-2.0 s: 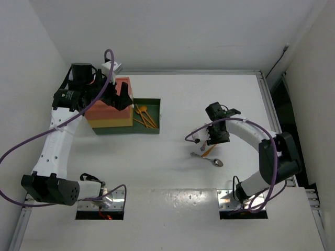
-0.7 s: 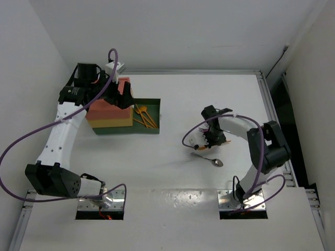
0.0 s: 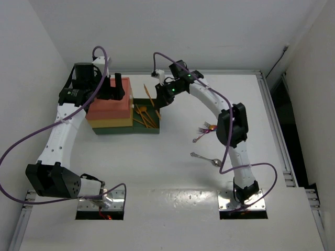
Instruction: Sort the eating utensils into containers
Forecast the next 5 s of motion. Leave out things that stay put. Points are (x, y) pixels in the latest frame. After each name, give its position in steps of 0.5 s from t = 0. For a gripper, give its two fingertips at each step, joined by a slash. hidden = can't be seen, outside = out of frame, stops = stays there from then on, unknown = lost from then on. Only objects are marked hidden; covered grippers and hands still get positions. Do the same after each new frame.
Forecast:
orange plastic knife: (152, 101) (143, 107) (144, 116) (144, 116) (144, 116) (141, 117) (139, 117) hidden hidden hidden hidden
green drawer: (142, 116) (142, 116) (142, 116) (142, 116) (142, 116) (135, 116) (125, 116) (116, 116) (113, 117) stops
robot's left gripper: (106, 90)/(124, 92) (102, 91)/(120, 92) (101, 92)/(120, 92) (100, 95)/(119, 96) (100, 97)/(119, 98) (101, 96)/(119, 97) (101, 95)/(120, 96) stops
robot's right gripper: (155, 108)/(155, 108) (146, 114)/(146, 114) (147, 116)/(151, 112) (163, 97)/(163, 97) (166, 118)/(166, 118) (156, 114)/(156, 114) (144, 116)/(144, 116) (134, 125)/(135, 126) (136, 125)/(138, 126) (140, 105)/(141, 110) (133, 106)/(135, 111)

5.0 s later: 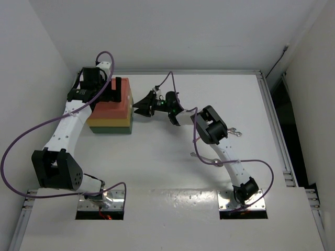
yellow drawer: (110, 109) (110, 109) (110, 109) (111, 109) (120, 109) (130, 109) (136, 109) stops
robot's left gripper: (103, 94)/(121, 96) (103, 94)/(121, 96) (103, 94)/(121, 96) (103, 94)/(121, 96) (103, 95)/(121, 97) (103, 95)/(121, 97) (103, 95)/(121, 97) (103, 95)/(121, 97) (103, 95)/(121, 97) (105, 98)/(124, 102) (107, 99)/(125, 104)
robot's right gripper: (133, 106)/(135, 111) (130, 105)/(131, 110) (129, 106)/(130, 109) (131, 107)/(131, 109) (138, 107)/(138, 108) (150, 108)/(151, 109) (157, 108)/(157, 111) (157, 107)/(158, 111) (171, 109)/(175, 112) (217, 111)/(220, 109) (217, 152)/(219, 146)

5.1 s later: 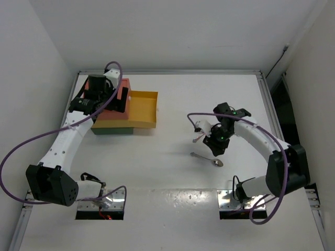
silver spoon: (207, 159) (208, 159) (202, 150) (165, 94) (148, 97) (145, 111) stops
robot's right gripper: (215, 155)/(217, 149) (209, 163)/(210, 158) (209, 160)/(209, 159) (168, 96)/(169, 96) (147, 101)/(147, 101) (145, 105)/(147, 104) (173, 107)/(176, 105) (205, 134)/(208, 134) (207, 129)/(210, 129) stops

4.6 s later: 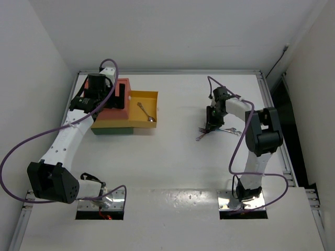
silver fork: (223, 130) (223, 130) (223, 130) (223, 130) (223, 130) (223, 130) (222, 128) (220, 126) (220, 126) (220, 125) (215, 122)
robot's right gripper: (206, 129)/(210, 130) (208, 130)/(212, 131) (207, 132)/(211, 132) (205, 132)/(210, 132) (203, 131)/(208, 132) (204, 131)/(209, 132) (204, 130)/(209, 130) (203, 127)/(205, 128) (208, 132)/(211, 132) (210, 135)/(212, 135) (211, 140)/(211, 140)

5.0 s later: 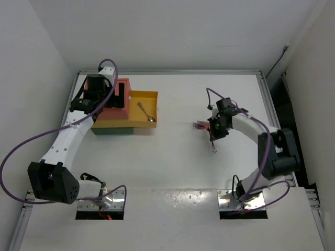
yellow drawer: (138, 109) (138, 109) (138, 109) (138, 109) (138, 109) (138, 109) (133, 109) (121, 109) (114, 109) stops
silver spoon: (146, 112) (146, 112) (146, 112) (147, 111) (149, 111) (149, 111) (145, 111) (133, 111) hidden hidden hidden
iridescent spoon: (211, 138) (187, 95) (145, 101) (141, 113) (140, 119) (140, 119) (136, 119) hidden hidden hidden hidden
robot's right gripper: (211, 140)/(211, 140) (187, 98)/(187, 98) (145, 102)/(146, 101) (143, 109)/(147, 105) (170, 95)/(172, 95) (161, 115)/(162, 115) (154, 115)/(155, 116) (139, 113)/(140, 115) (130, 116)/(132, 118) (139, 104)/(141, 108) (130, 92)/(132, 98)

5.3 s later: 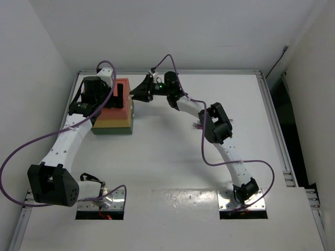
red drawer: (107, 100) (107, 100) (108, 100) (114, 100) (127, 100) (133, 101) (136, 101) (138, 102) stops
robot's left gripper: (104, 98)/(123, 100) (104, 97)/(122, 100) (104, 97)/(123, 100) (104, 97)/(122, 99) (96, 98)/(115, 100) (93, 99)/(113, 100) (93, 99)/(112, 100) (94, 99)/(113, 100) (96, 99)/(115, 101) (99, 100)/(117, 102) (99, 100)/(117, 102)
robot's right gripper: (130, 94)/(131, 98) (127, 96)/(128, 100) (127, 98)/(128, 100) (135, 99)/(135, 101) (146, 100)/(147, 102) (154, 101)/(155, 103) (157, 101)/(158, 106) (164, 102)/(166, 106) (173, 96)/(177, 98) (219, 118)/(220, 116) (221, 122)/(223, 118)

